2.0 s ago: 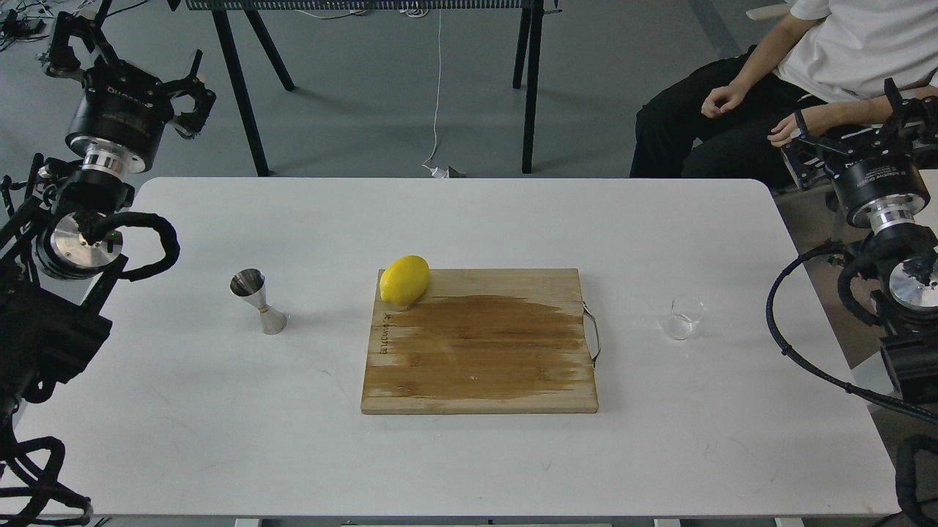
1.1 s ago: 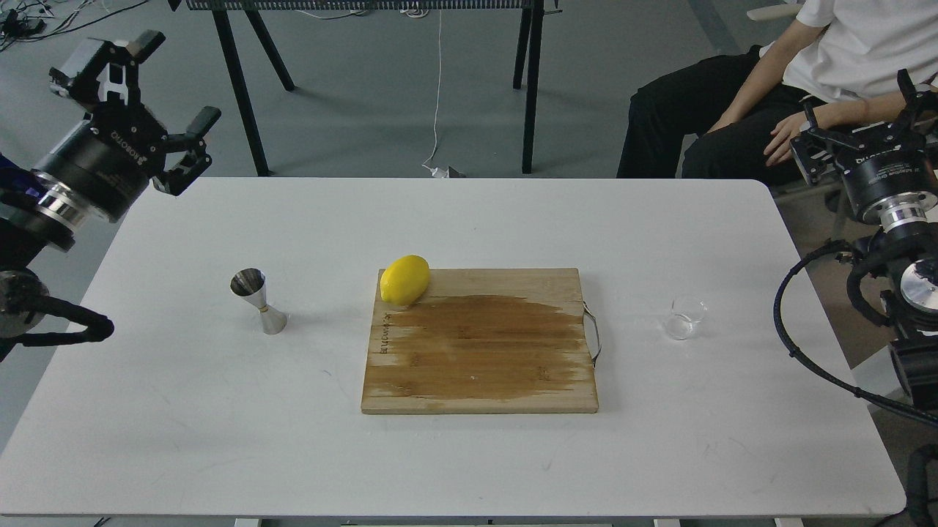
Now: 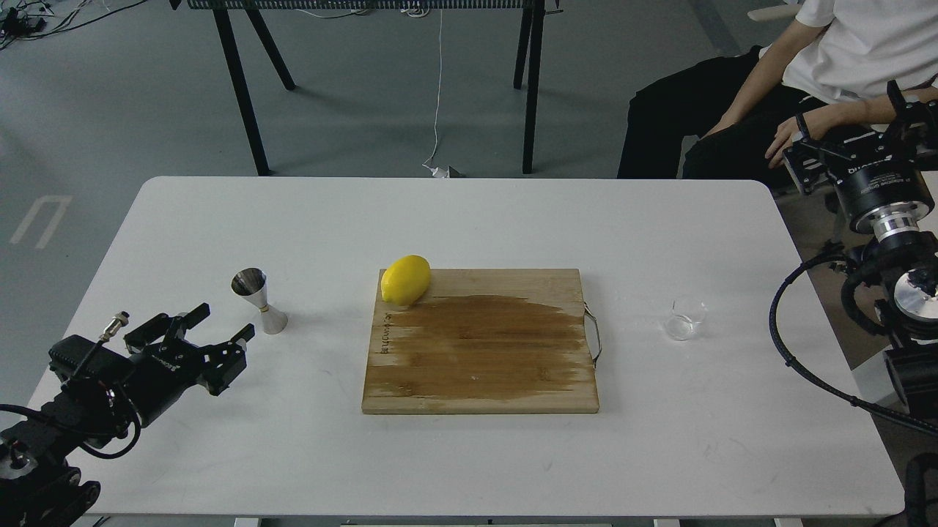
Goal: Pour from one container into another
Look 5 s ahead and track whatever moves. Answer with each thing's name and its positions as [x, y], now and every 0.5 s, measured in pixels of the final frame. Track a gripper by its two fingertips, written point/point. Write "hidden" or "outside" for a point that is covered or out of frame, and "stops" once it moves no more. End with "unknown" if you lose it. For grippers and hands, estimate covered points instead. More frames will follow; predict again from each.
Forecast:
steel jigger: [259, 302] [259, 302] [265, 295] [287, 239] [419, 198] [490, 275] [490, 288] [490, 291] [485, 303] stops
robot's left gripper: [253, 330]/[212, 309] [287, 318]/[254, 304] [280, 294]/[273, 292] [294, 243]/[289, 241] [454, 211]/[450, 208] [505, 280]/[500, 277] [502, 295]/[494, 287] [505, 301]/[489, 287] [510, 309]/[484, 285] [504, 327]/[473, 298] [408, 301]/[370, 270]
robot's right gripper: [891, 84]/[806, 112] [894, 83]/[809, 111] [894, 82]/[809, 110] [898, 82]/[813, 110] [911, 80]/[823, 109] [924, 90]/[835, 119] [924, 93]/[836, 121] [924, 94]/[836, 122] [923, 97]/[836, 125] [935, 99]/[846, 127] outside/[895, 162]

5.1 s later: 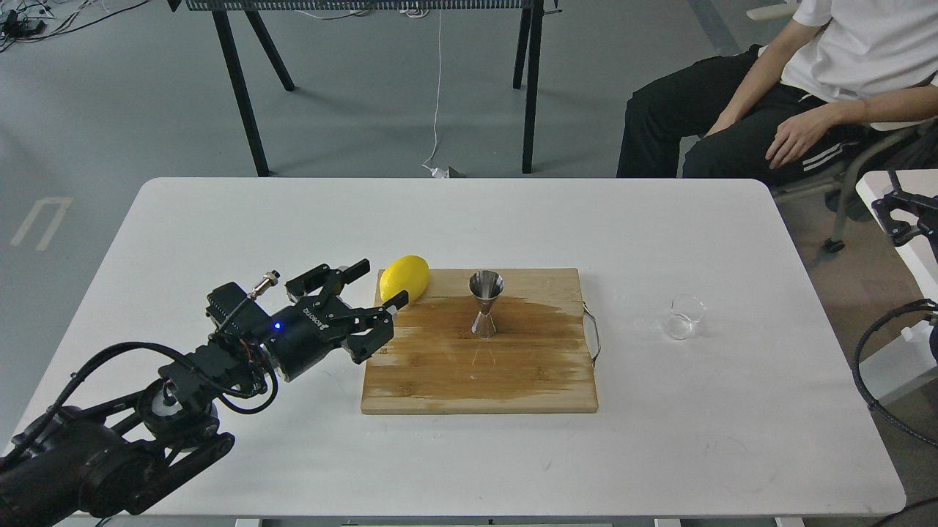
small clear glass cup: [683, 318] [683, 318] [683, 318] [683, 318] [683, 318] [683, 318] [675, 304] [655, 277] [542, 232] [515, 246] [503, 254]
robot's left gripper: [406, 296]/[368, 262] [291, 91]/[302, 137] [168, 64]/[236, 109] [153, 69]/[220, 114] [156, 73]/[223, 117] [150, 80]/[216, 123] [150, 82]/[216, 124] [146, 78]/[212, 120] stops
robot's right gripper: outside/[902, 169] outside/[866, 198] [866, 271]/[791, 278] [757, 322]/[698, 333] [723, 317]/[669, 326] [695, 312]/[657, 319] [691, 308]/[670, 311] [664, 270]/[645, 275] [556, 211]/[542, 228] [515, 224]/[507, 244] [494, 229]/[490, 249]

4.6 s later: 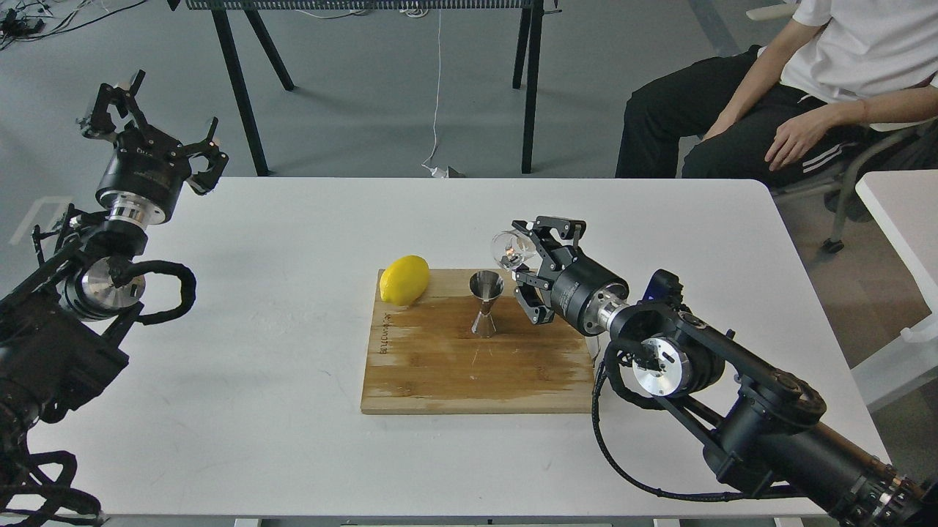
small clear glass cup: [514, 250] [499, 255] [491, 257] [491, 255] [493, 252] [491, 247] [493, 243] [530, 234] [615, 245] [675, 290] [686, 307]
robot's right gripper: [512, 228]/[506, 248] [493, 228]/[490, 248] [485, 236]/[486, 255] [485, 236]/[489, 253] [489, 232]/[495, 248] [483, 229]/[490, 243] [484, 229]/[494, 240] [500, 220]/[508, 233] [612, 219]/[602, 241] [699, 282]/[679, 295] [691, 288]/[666, 297]

